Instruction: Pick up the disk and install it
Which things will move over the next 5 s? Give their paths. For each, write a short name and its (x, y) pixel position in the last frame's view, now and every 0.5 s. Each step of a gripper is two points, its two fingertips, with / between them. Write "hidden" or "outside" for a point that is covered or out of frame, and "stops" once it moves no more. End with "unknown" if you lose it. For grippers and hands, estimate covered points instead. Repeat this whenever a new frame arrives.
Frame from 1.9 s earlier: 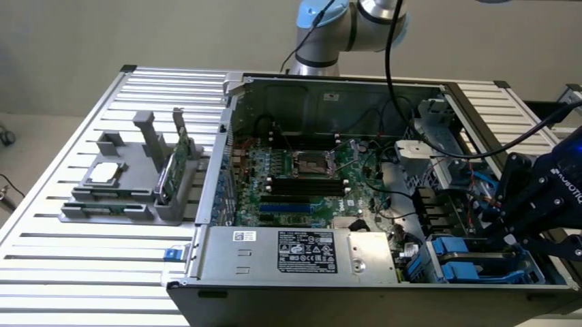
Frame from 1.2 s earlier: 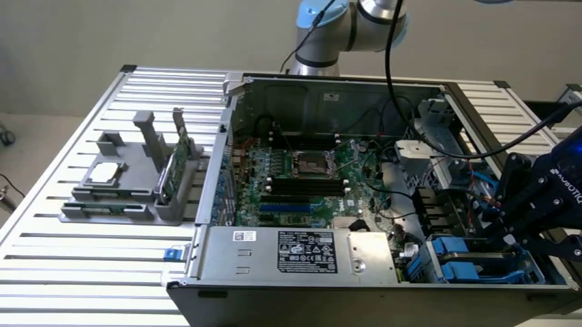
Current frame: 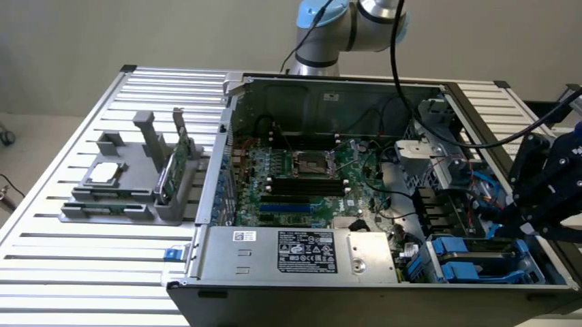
gripper: (504, 236)/(498, 225) (515, 227)/(509, 215) (514, 224)/(508, 212) (502, 221)/(496, 209) (495, 216)/(489, 205) (487, 217)/(482, 205) stops

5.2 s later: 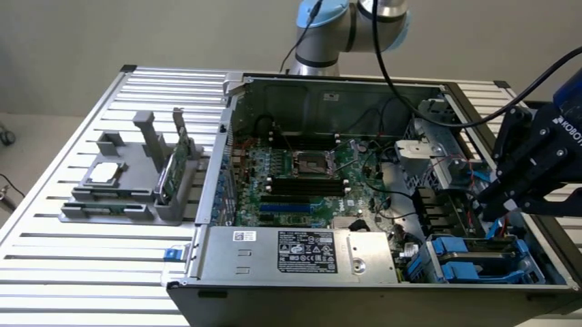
gripper: (488, 216)/(483, 205) (490, 218)/(484, 207) (489, 220)/(484, 209) (489, 223)/(483, 211) (488, 224)/(483, 213) (486, 224)/(483, 218) (485, 224)/(482, 219) (484, 225)/(482, 220) (483, 230)/(481, 225) stops

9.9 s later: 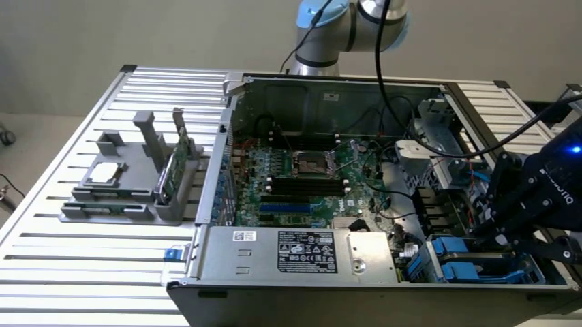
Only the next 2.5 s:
gripper: (482, 244)/(480, 239) (485, 246)/(480, 234) (490, 241)/(485, 230) (487, 239)/(481, 228) (480, 238)/(475, 226) (473, 230)/(473, 229)

